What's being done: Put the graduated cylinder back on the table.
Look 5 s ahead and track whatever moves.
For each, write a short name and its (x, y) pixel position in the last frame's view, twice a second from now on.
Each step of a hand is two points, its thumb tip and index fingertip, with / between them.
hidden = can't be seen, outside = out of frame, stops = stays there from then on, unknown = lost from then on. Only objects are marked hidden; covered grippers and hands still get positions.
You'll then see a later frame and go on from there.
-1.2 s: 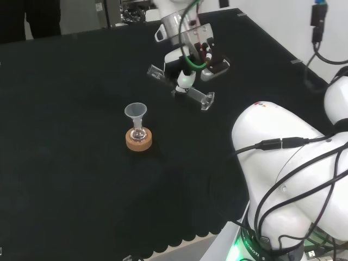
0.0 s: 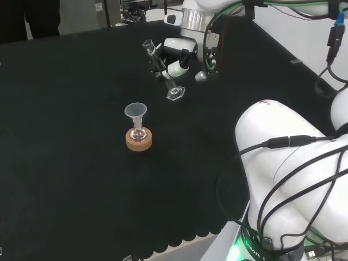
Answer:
clear graduated cylinder: (162, 70) (152, 69) (150, 71) (150, 74) (149, 76) (150, 78) (150, 79) stops
five-fingered robot hand: (159, 76)/(153, 64) (149, 76)/(143, 64) (146, 77)/(141, 66) (145, 79)/(141, 68) (145, 82)/(141, 71) (145, 84)/(141, 73) (146, 85)/(141, 75) (148, 86)/(141, 75) (149, 87)/(140, 73) (149, 84)/(140, 67) (150, 79)/(141, 59)

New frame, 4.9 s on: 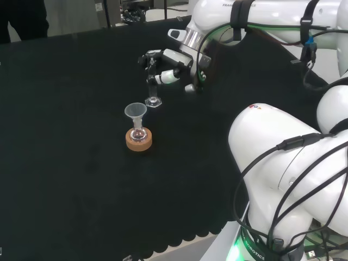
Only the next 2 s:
five-fingered robot hand: (150, 80)/(140, 61) (153, 72)/(145, 50) (157, 64)/(150, 38) (164, 52)/(158, 24) (175, 39)/(171, 8)

